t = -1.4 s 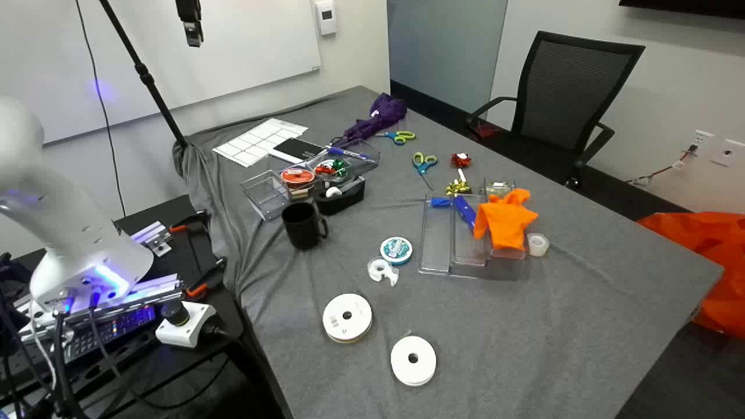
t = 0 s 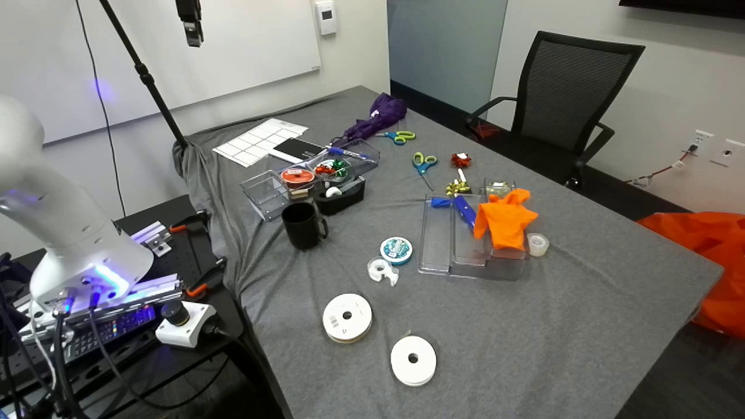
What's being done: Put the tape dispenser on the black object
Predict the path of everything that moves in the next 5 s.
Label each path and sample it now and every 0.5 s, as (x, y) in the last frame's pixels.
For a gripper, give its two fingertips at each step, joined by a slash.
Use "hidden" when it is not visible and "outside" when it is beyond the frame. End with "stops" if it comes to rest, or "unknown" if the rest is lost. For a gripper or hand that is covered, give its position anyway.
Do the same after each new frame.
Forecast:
gripper: (197, 44)/(200, 40) (197, 44)/(200, 40) (197, 44)/(200, 40) (201, 45)/(203, 42) (251, 65)/(245, 62) (303, 90)/(291, 86) (305, 88)/(293, 83) (334, 124)/(321, 114) (337, 164)/(321, 152) (339, 192)/(322, 180) (342, 202)/(324, 189)

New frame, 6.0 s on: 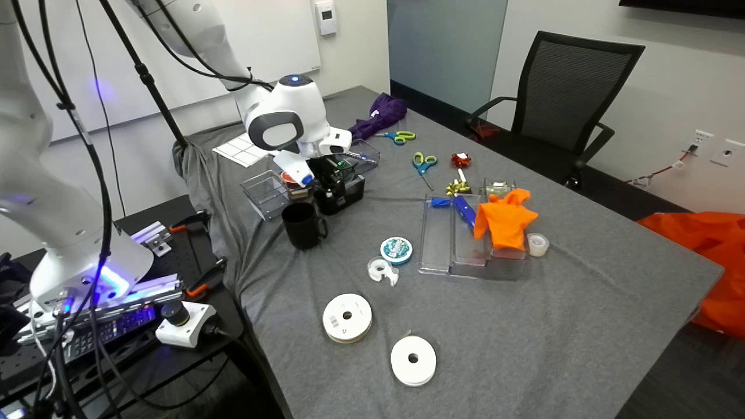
black tape dispenser: (340, 194) (343, 192) (337, 173) (317, 130) (305, 113) (293, 110) (288, 118) (299, 132) (304, 142) stops
gripper: (340, 202)/(329, 193) (342, 200)/(331, 190) (339, 177)/(330, 167) (319, 136)/(311, 125) (302, 108)/(292, 99) (299, 110)/(288, 102) (289, 115)/(278, 109) (308, 138)/(298, 134) (307, 143)/(296, 139) (298, 132)/(280, 128) unknown

